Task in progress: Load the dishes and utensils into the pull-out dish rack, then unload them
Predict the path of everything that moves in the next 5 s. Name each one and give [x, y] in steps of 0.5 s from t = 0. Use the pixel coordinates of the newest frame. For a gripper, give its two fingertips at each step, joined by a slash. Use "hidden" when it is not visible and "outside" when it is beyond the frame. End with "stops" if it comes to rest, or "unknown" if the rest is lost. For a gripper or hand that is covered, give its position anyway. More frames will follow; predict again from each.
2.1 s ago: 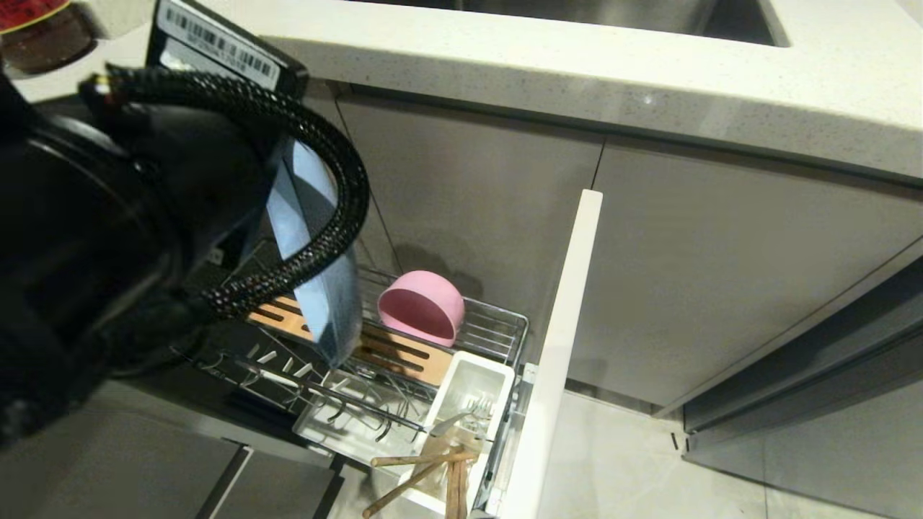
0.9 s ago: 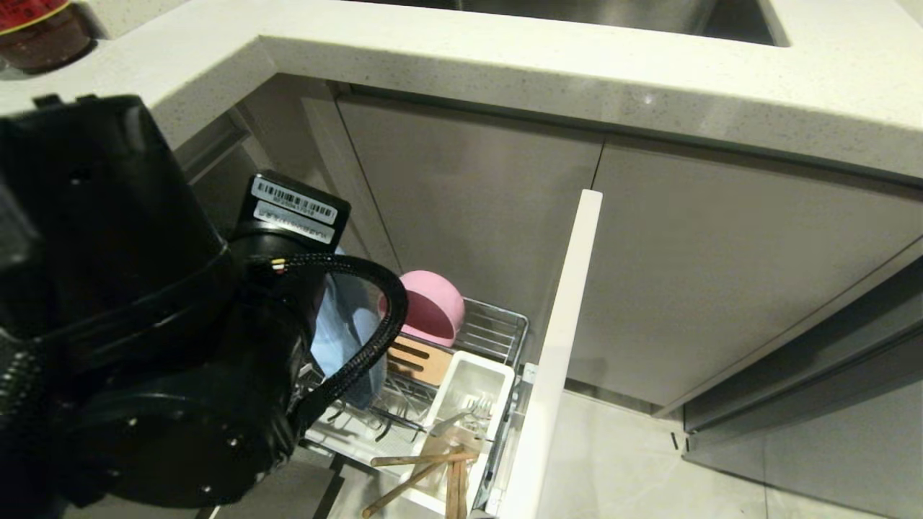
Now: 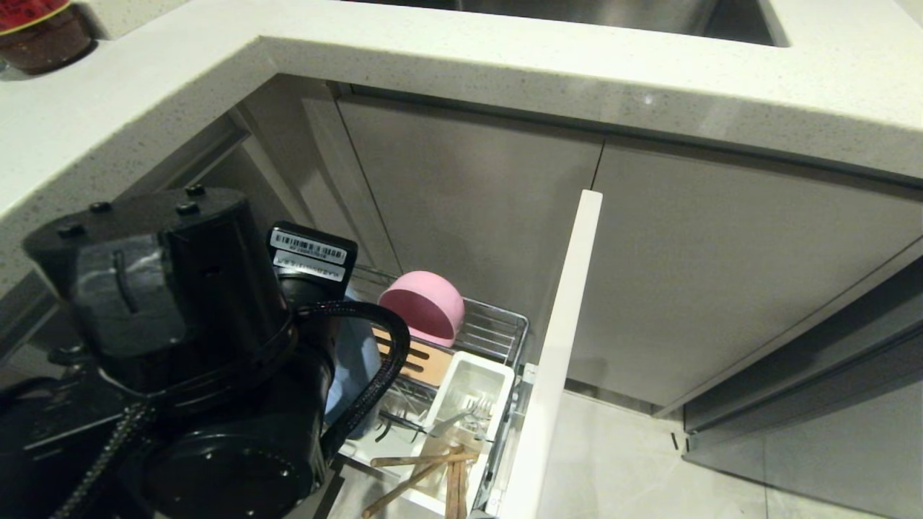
blue plate: [333, 334] [332, 329] [325, 329] [329, 333] [330, 333] [321, 332] [319, 344] [319, 356] stops
robot's left gripper: [318, 259]/[319, 256] [295, 239]/[296, 237] [282, 245]/[282, 243] [289, 257]/[289, 254] [284, 260]/[284, 258] [278, 261]/[279, 259] [287, 302]/[288, 301] [293, 310]/[293, 308] [289, 331]/[305, 286] [282, 348]/[314, 274] [251, 298]/[266, 253]

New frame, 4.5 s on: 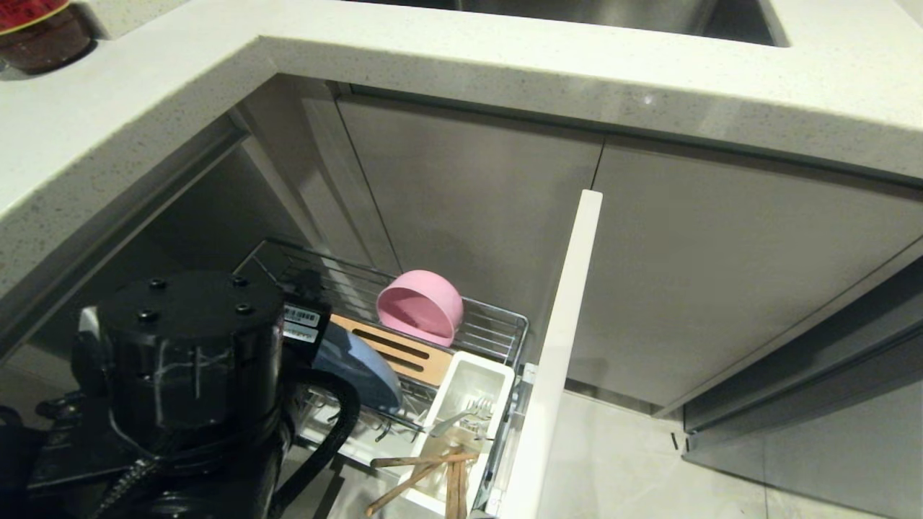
robot's left gripper: [283, 348]/[314, 276] [256, 305]/[273, 257] [191, 187]/[191, 185] [73, 31]/[73, 28] outside outside outside outside outside outside outside

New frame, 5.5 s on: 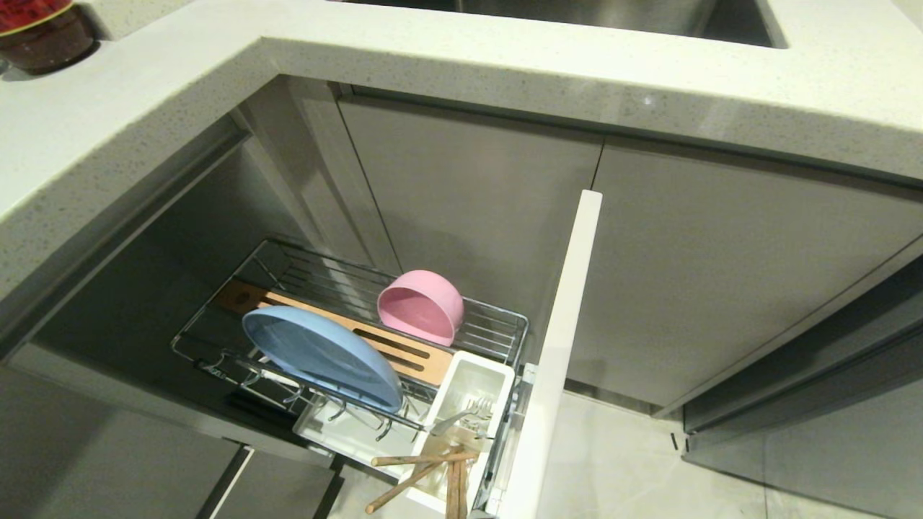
robot's left gripper: outside outside outside outside outside [99, 152]/[114, 124] [235, 261]/[304, 215] [270, 310]/[362, 268] [287, 347]/[385, 306] [282, 345]/[377, 305] [303, 341]/[368, 313]

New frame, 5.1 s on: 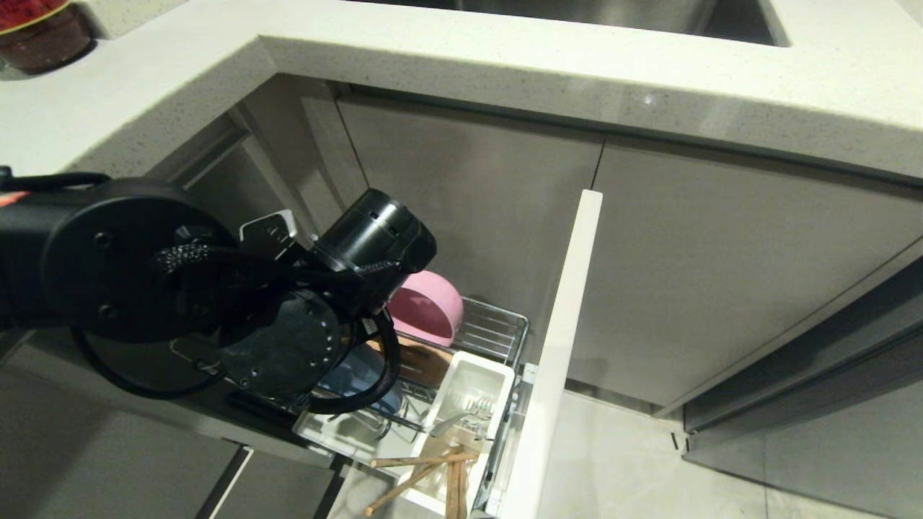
blue plate: [322, 358] [321, 354] [316, 340] [298, 293] [240, 189] [147, 66] [45, 24] hidden hidden hidden hidden
robot's left gripper: [307, 340]/[365, 315] [326, 329]/[346, 320] [321, 315]/[342, 305] [300, 266]/[314, 257] [226, 122]/[241, 108] outside outside outside outside outside outside

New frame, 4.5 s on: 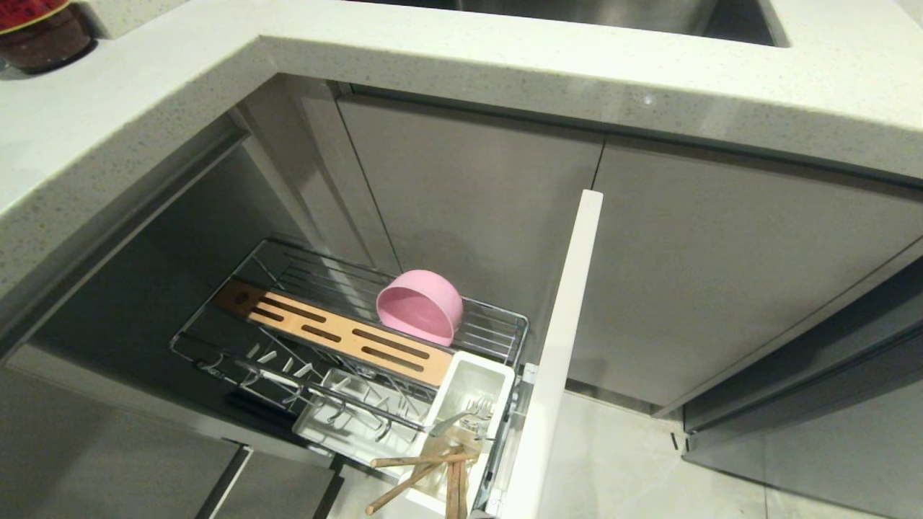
robot's left gripper: outside outside outside outside outside outside outside outside [195, 140]/[196, 139] [321, 235]/[323, 234] [362, 285]/[390, 274]

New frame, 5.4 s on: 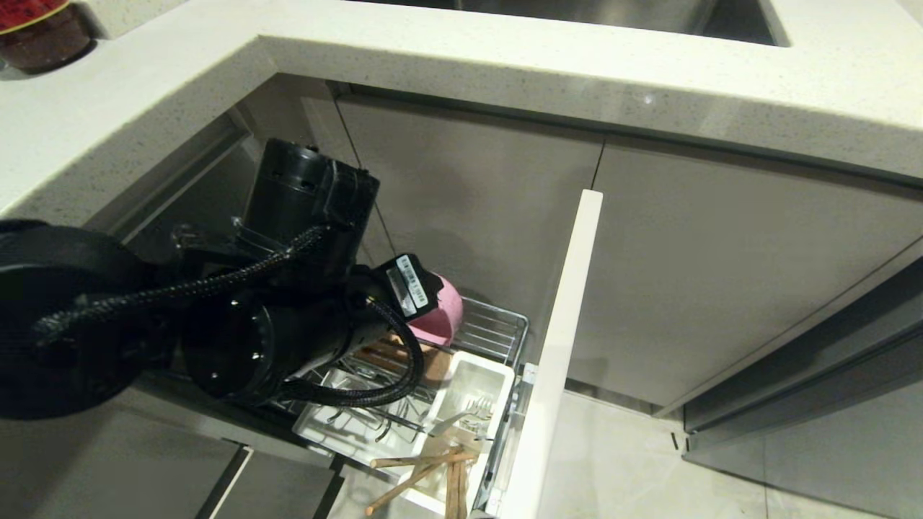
pink bowl: [420, 308] [420, 308] [420, 308] [420, 308] [414, 300] [395, 272] [313, 191] [130, 75] [6, 20] hidden hidden
robot's left gripper: [387, 313]/[443, 289] [411, 312]/[473, 285] [417, 305]/[478, 278] [431, 297]/[466, 282] [448, 291]/[449, 290] [443, 274]/[444, 273] [379, 185]/[381, 184] outside outside outside outside

